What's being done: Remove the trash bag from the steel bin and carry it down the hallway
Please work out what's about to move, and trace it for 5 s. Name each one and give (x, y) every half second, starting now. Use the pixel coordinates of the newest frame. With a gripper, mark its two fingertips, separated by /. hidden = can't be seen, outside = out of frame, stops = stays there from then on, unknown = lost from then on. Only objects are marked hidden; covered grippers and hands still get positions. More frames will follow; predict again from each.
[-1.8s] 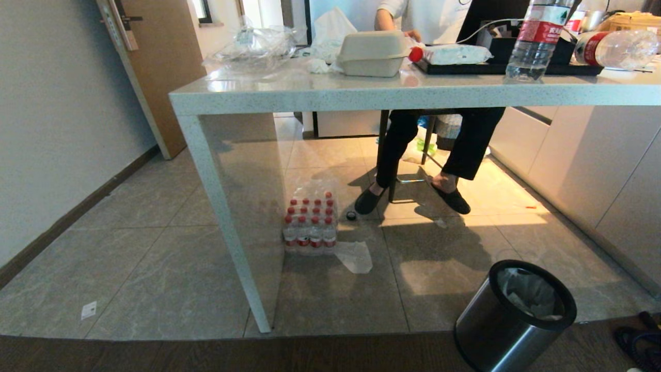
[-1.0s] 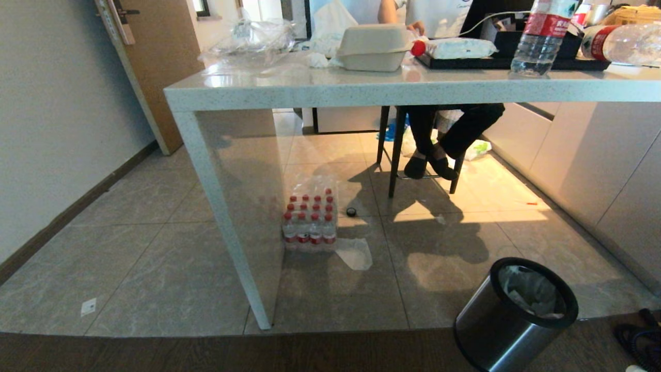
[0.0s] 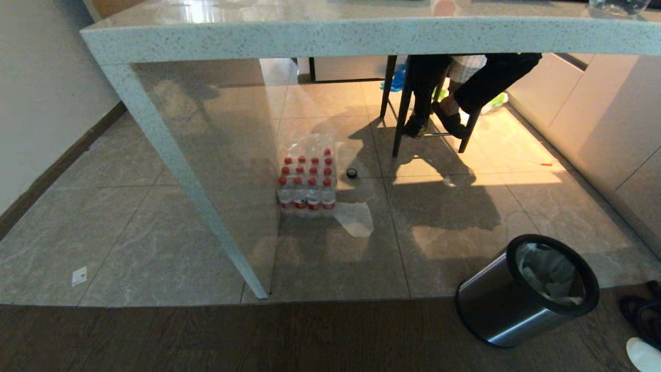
steel bin outer sleeve with black rim: (527, 290) (535, 278) (544, 267) (550, 263) (556, 259) stops
white trash bag with green print: (552, 274) (564, 266) (577, 259) (586, 257) (594, 254) stops
right gripper: outside outside outside outside outside outside (579, 273)/(585, 267) (565, 261)/(572, 255) (543, 240)/(566, 233) (521, 228)/(564, 218) (512, 226)/(557, 216)

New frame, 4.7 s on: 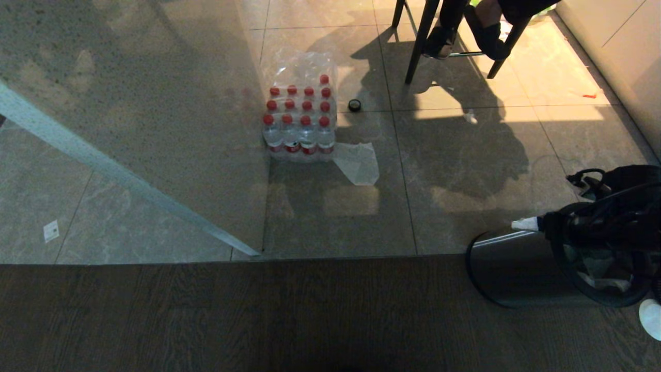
steel bin outer sleeve with black rim: (559, 257) (558, 257) (556, 257) (560, 255) (571, 247) (583, 239) (595, 234) (605, 230) (620, 226) (635, 222) (651, 219)
white trash bag with green print: (597, 253) (596, 253) (595, 252) (599, 250) (610, 242) hidden hidden hidden hidden hidden hidden
right gripper: (511, 225)/(562, 214) (512, 226)/(553, 217) (514, 228)/(543, 220) (521, 228)/(540, 222) (540, 223)/(552, 219) (560, 223)/(571, 218) (579, 226)/(589, 220) (594, 223)/(604, 218) (616, 220)/(626, 214) (635, 215)/(644, 210) (655, 214)/(660, 209)

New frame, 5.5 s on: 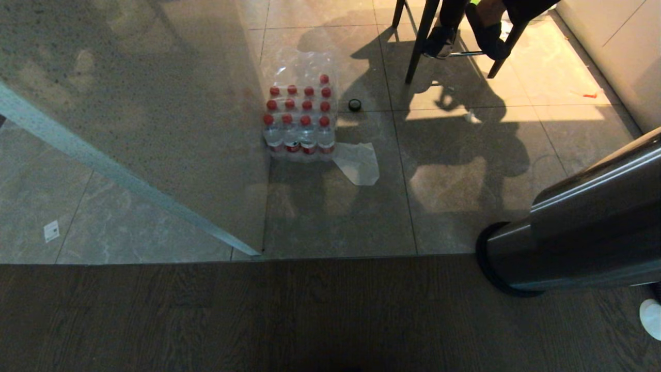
steel bin outer sleeve with black rim: (657, 211) (651, 203) (622, 207) (581, 228) (528, 214) (473, 204) (435, 200) (419, 199) (416, 198) (418, 199) (422, 194)
right gripper: outside outside outside (641, 242)/(653, 235) (546, 205)/(560, 199) (458, 201)/(470, 196) (420, 203)/(431, 197) (405, 202)/(415, 197) (400, 202)/(411, 195) (398, 205)/(412, 191) (416, 205)/(441, 185)

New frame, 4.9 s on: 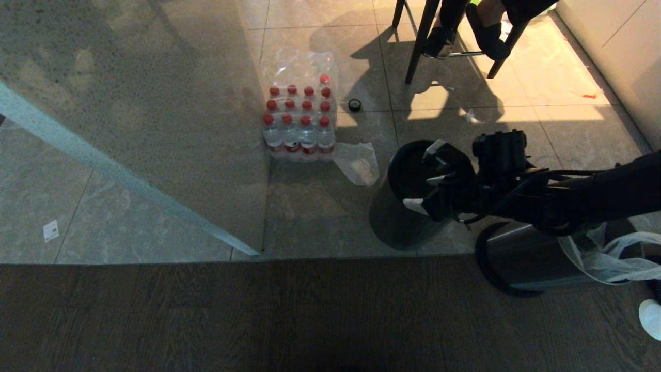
right gripper: (403, 202)/(427, 181) (499, 227)/(533, 210) (601, 250)/(635, 238) outside outside (631, 245)/(659, 234) (639, 246)/(660, 235) (633, 245)/(659, 234) (604, 238)/(636, 229) (588, 224)/(618, 218) (571, 221)/(601, 214)

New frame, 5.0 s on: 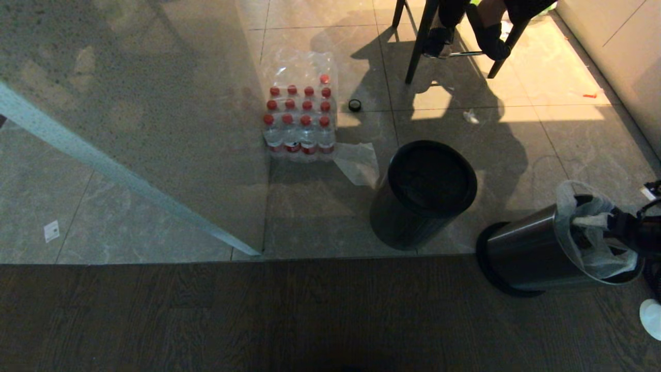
white trash bag with green print: (597, 233) (593, 231) (593, 229) (592, 228) (592, 227) (592, 227) (593, 227) (595, 228) (599, 228) (600, 229) (620, 225)
right gripper: (571, 221)/(601, 214) (562, 219)/(591, 212) (565, 224)/(587, 213) (566, 226)/(581, 212) (566, 226)/(576, 215) (567, 226)/(574, 218) (568, 225)/(572, 221) (569, 226)/(573, 222) (570, 227)/(574, 223) (577, 226)/(581, 222) (621, 208)/(625, 204)

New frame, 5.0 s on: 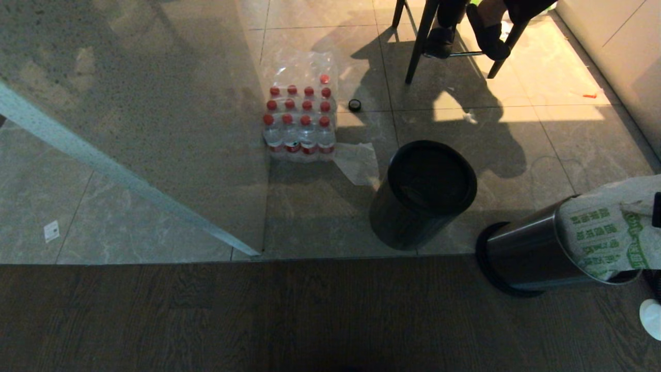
steel bin outer sleeve with black rim: (422, 194) (422, 194) (422, 194) (422, 194) (422, 194) (422, 194) (422, 194) (422, 194) (416, 209) (410, 224) (406, 240)
steel inner bin with black base: (561, 246) (561, 246) (561, 246) (561, 246) (561, 246) (561, 246) (561, 246) (561, 246) (549, 256) (538, 269) (530, 281)
white trash bag with green print: (620, 225) (630, 218) (613, 229) (625, 291) (594, 358) (598, 354) (593, 363) (591, 365) (594, 365) (592, 370) (596, 371)

